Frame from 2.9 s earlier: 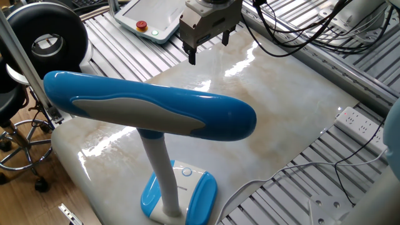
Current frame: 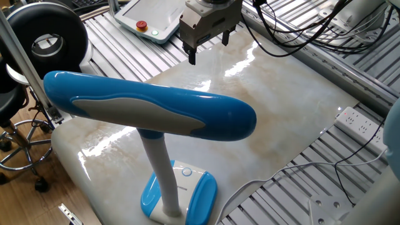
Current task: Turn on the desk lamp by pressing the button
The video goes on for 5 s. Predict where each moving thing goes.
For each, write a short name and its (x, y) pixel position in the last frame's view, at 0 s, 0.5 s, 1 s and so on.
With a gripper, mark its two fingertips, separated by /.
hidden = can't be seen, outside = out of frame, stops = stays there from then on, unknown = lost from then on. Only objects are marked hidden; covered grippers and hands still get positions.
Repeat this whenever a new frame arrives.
gripper: (194, 61)/(225, 43) (194, 61)/(225, 43) (194, 61)/(225, 43) (204, 55)/(216, 47) (205, 51)/(214, 41) (205, 51)/(213, 40) (198, 60)/(213, 39) (201, 67)/(212, 46) (203, 67)/(209, 45) (201, 66)/(210, 45) (198, 63)/(209, 43)

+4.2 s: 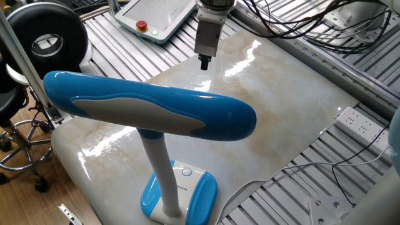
gripper: (203, 66)/(209, 45) (198, 65)/(209, 44) (200, 62)/(211, 42) (202, 61)/(212, 40) (202, 60)/(212, 39) (199, 61)/(213, 42) (205, 67)/(213, 47) (206, 78)/(211, 56) (193, 96)/(201, 72) (181, 108)/(193, 83) (188, 109)/(191, 82)

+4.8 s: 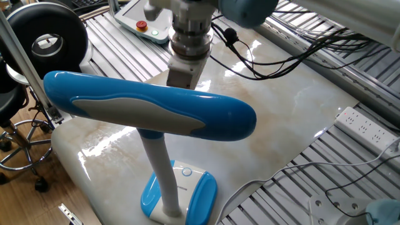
gripper: (182, 110)/(192, 85) (190, 107)/(188, 80) (189, 108)/(172, 83) (190, 110)/(171, 85) (190, 110)/(171, 85) (196, 113)/(175, 89) (204, 115)/(183, 93) (207, 121)/(183, 101) (208, 124)/(183, 105) (202, 131)/(177, 112) (193, 138)/(171, 116)

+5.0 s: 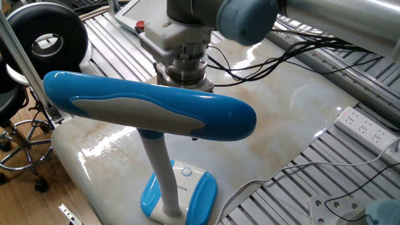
gripper: (194, 138)/(171, 116) (187, 142)/(169, 117) (185, 146)/(169, 119) (183, 153)/(167, 126) (184, 158)/(167, 132) (188, 159)/(171, 133) (186, 164)/(169, 138) (185, 165)/(170, 138) (187, 165)/(173, 137) (186, 168)/(171, 140) (183, 170)/(169, 142)

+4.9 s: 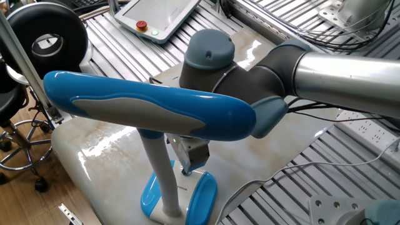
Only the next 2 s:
gripper: (184, 170)/(169, 142) (184, 170)/(169, 142) (190, 165)/(173, 138) (194, 149)/(181, 122) (183, 130)/(185, 102)

